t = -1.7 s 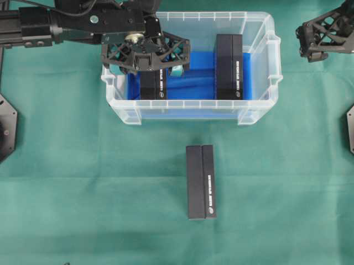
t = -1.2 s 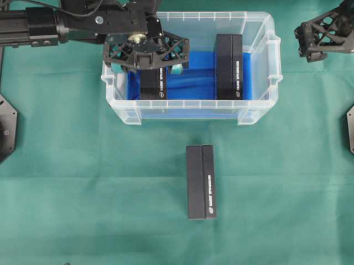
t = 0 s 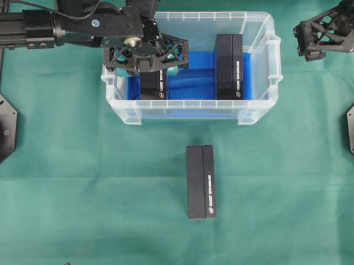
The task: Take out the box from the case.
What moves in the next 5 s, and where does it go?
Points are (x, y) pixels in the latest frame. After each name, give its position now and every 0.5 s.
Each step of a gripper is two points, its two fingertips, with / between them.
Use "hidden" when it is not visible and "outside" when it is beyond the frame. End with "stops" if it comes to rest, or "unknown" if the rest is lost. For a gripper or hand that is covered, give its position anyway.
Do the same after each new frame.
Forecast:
black camera box: (153, 67) (152, 65) (151, 63) (143, 56) (134, 47) (131, 45) (131, 45) (130, 67) (128, 95) (124, 134) (119, 171)
robot's left gripper: (146, 71)/(169, 71) (144, 72)/(167, 72) (141, 61)/(166, 62) (126, 40)/(155, 39) (115, 27)/(147, 26) (114, 27)/(146, 26) (114, 26)/(146, 26) (115, 26)/(146, 26) (117, 54)/(149, 55) (106, 132)/(140, 132) (98, 167)/(132, 167)

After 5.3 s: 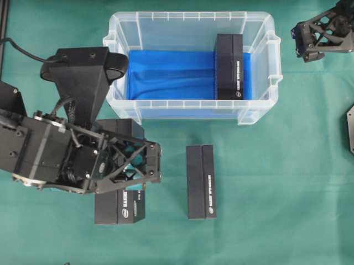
black camera box: (120, 172) (129, 177) (130, 177) (130, 178) (131, 179) (129, 183) stops
robot's left gripper: (99, 167)/(133, 166) (112, 173)/(142, 173) (111, 175)/(137, 177) (112, 167)/(136, 167) (112, 179)/(141, 178) (106, 180)/(146, 180) (101, 178)/(144, 177) (97, 172)/(144, 173) (82, 172)/(129, 174) (26, 171)/(74, 173) (28, 143)/(74, 144)

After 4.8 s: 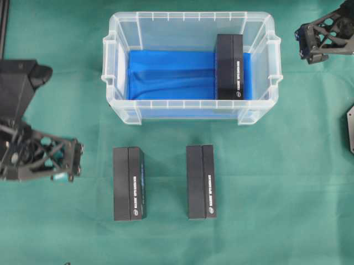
robot's left gripper: (28, 161)/(75, 163) (21, 104)/(67, 103) (6, 58)/(52, 59) (10, 49)/(55, 51) (9, 49)/(55, 51) (10, 50)/(56, 51) (12, 51)/(58, 53) stops
robot's right gripper: (302, 48)/(341, 45) (303, 49)/(342, 46) (304, 49)/(343, 47) (304, 49)/(343, 47) (304, 49)/(343, 47) (265, 47)/(303, 47) (216, 49)/(254, 47) stops

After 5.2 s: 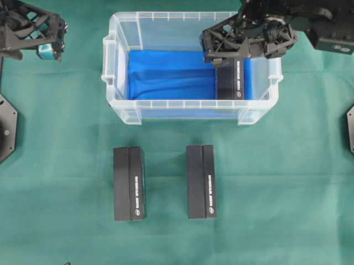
black camera box: (230, 67) (230, 67) (230, 67) (230, 67) (230, 67) (230, 67) (232, 67) (236, 63) (241, 57) (251, 45) (251, 46)
robot's left gripper: (13, 52)/(59, 54) (14, 53)/(59, 55) (15, 56)/(60, 60) (15, 57)/(60, 60) (16, 57)/(61, 61) (16, 58)/(61, 62) stops
robot's right gripper: (216, 54)/(254, 53) (214, 60)/(250, 60) (212, 68)/(248, 67) (209, 70)/(244, 70) (213, 70)/(239, 70) (212, 70)/(239, 70) (215, 69)/(242, 70) (221, 58)/(251, 58) (225, 44)/(258, 45) (235, 28)/(270, 30) (235, 28)/(270, 29)

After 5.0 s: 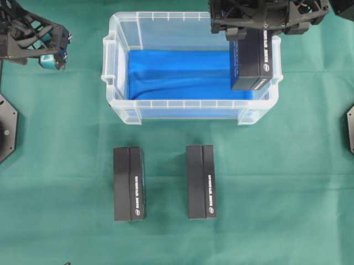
black camera box: (251, 46) (252, 45) (252, 45) (254, 63) (259, 106) (265, 148) (258, 158) (256, 170) (254, 174) (253, 177) (252, 178)
robot's right gripper: (235, 28)/(270, 29) (235, 27)/(270, 29) (235, 27)/(270, 29) (235, 44)/(271, 43) (240, 92)/(277, 89) (247, 147)/(285, 145) (242, 151)/(278, 149) (242, 163)/(273, 161) (243, 170)/(271, 170) (240, 171)/(268, 171) (239, 173)/(270, 173)

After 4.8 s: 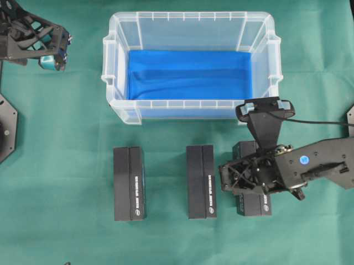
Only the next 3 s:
robot's right gripper: (240, 173)/(269, 173) (235, 173)/(274, 174) (236, 172)/(276, 173) (241, 163)/(284, 165) (244, 156)/(290, 158) (273, 153)/(319, 156) (312, 150)/outside

